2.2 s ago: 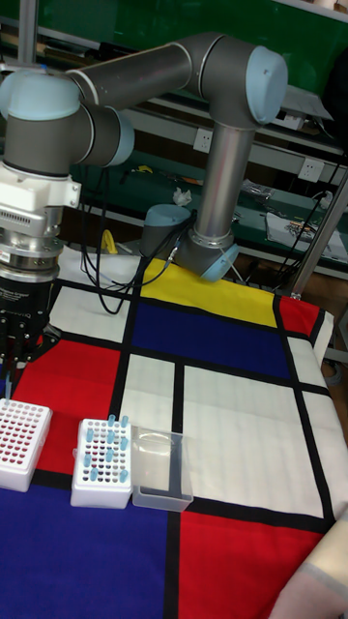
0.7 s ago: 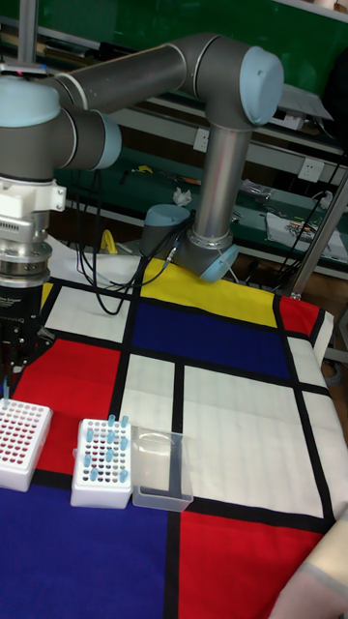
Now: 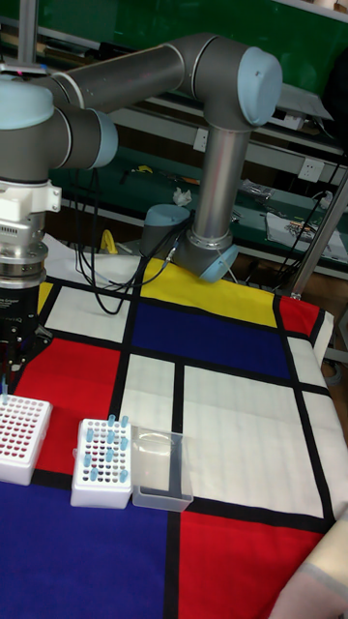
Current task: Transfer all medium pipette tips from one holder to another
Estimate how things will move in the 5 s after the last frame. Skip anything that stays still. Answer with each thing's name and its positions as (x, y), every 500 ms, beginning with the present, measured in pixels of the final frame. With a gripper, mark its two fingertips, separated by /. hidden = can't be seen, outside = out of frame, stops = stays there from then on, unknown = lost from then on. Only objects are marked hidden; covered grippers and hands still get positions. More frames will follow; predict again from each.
blue pipette tip: (4, 392) (3, 390) (2, 391) (3, 396) (3, 401) (4, 405) stops
black two-finger gripper: (0, 383)/(10, 385) (0, 382)/(7, 384) (1, 383)/(7, 385) (3, 386)/(11, 388) (4, 389)/(14, 391) (15, 391)/(26, 394) (39, 391)/(51, 395) (62, 391)/(74, 395) (86, 389)/(96, 392) (109, 388)/(118, 390) (115, 392)/(127, 394)

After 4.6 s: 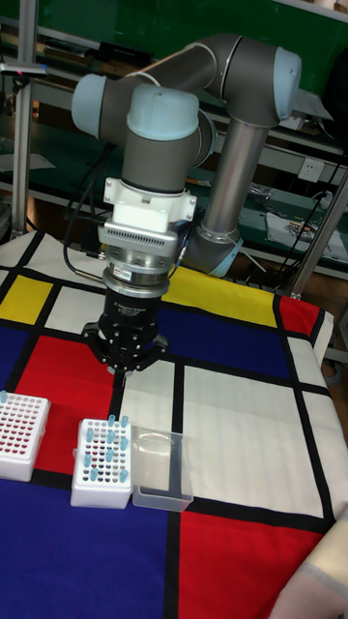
black two-finger gripper: (114, 388)/(122, 389) (115, 393)/(128, 395) (117, 400)/(134, 402) (122, 414)/(137, 416) (124, 417)/(138, 418) (126, 420)/(139, 421) (121, 419)/(134, 419) (117, 417)/(131, 418) stops

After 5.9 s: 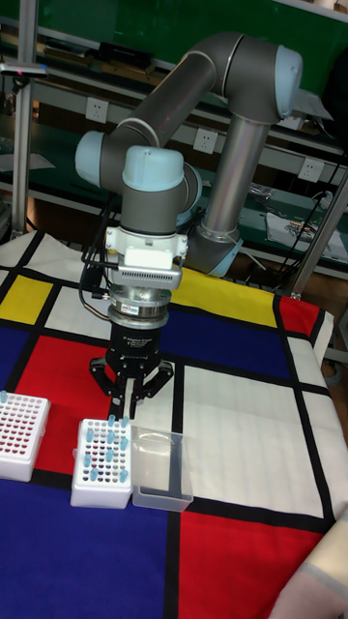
black two-finger gripper: (120, 418)/(133, 418) (121, 419)/(134, 419) (121, 420)/(135, 420) (122, 420)/(136, 420) (119, 422)/(134, 423) (117, 424)/(131, 425) (115, 426)/(128, 427) (116, 427)/(129, 428) stops

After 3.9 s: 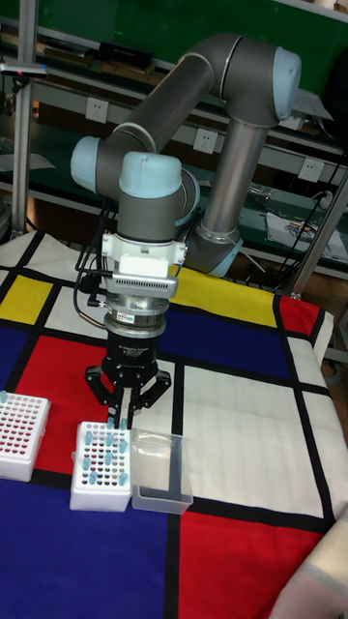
blue pipette tip: (123, 431) (123, 431) (123, 431) (121, 424) (120, 419) (118, 406) (117, 389) (108, 383) (92, 381) (75, 379) (65, 377)
white pipette tip holder with clear lid: (130, 469) (130, 469) (130, 469) (129, 465) (129, 462) stops
black two-finger gripper: (117, 428)/(129, 429) (118, 428)/(129, 429) (119, 428)/(128, 429) (117, 421)/(127, 423) (115, 416)/(125, 417) (114, 402)/(124, 404) (114, 385)/(123, 387) (104, 379)/(114, 381) (88, 377)/(98, 379) (72, 374)/(82, 376) (61, 372)/(71, 374)

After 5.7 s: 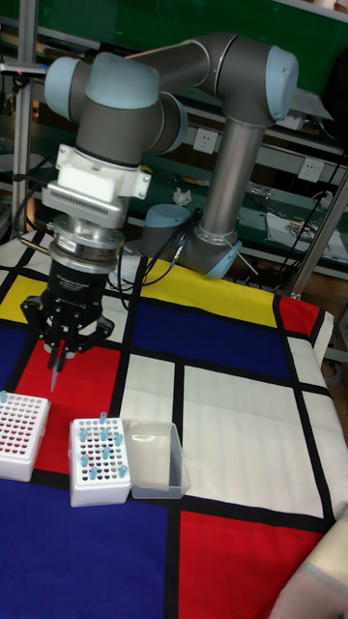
blue pipette tip: (55, 374) (44, 376) (33, 378) (33, 381) (34, 383) (30, 382) (28, 382) (27, 382) (28, 382) (29, 383) (28, 390)
black two-finger gripper: (50, 369)/(60, 372) (39, 371)/(49, 373) (28, 372)/(38, 375) (29, 375)/(38, 377) (29, 376)/(38, 379) (26, 376)/(35, 379) (24, 376)/(34, 378) stops

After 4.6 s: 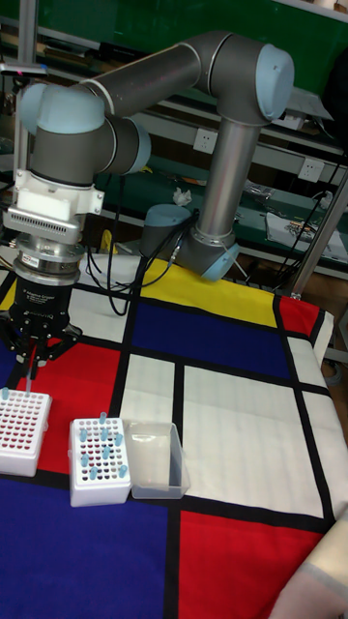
blue pipette tip: (29, 383) (28, 391) (28, 395) stops
black two-finger gripper: (23, 377)/(33, 379) (21, 375)/(32, 376) (19, 375)/(30, 377) (22, 381)/(33, 383) (34, 388)/(45, 390) (52, 391)/(62, 394) (78, 392)/(88, 395) (104, 393)/(114, 395) (110, 396)/(119, 398) (111, 400)/(120, 401) (105, 397)/(115, 399)

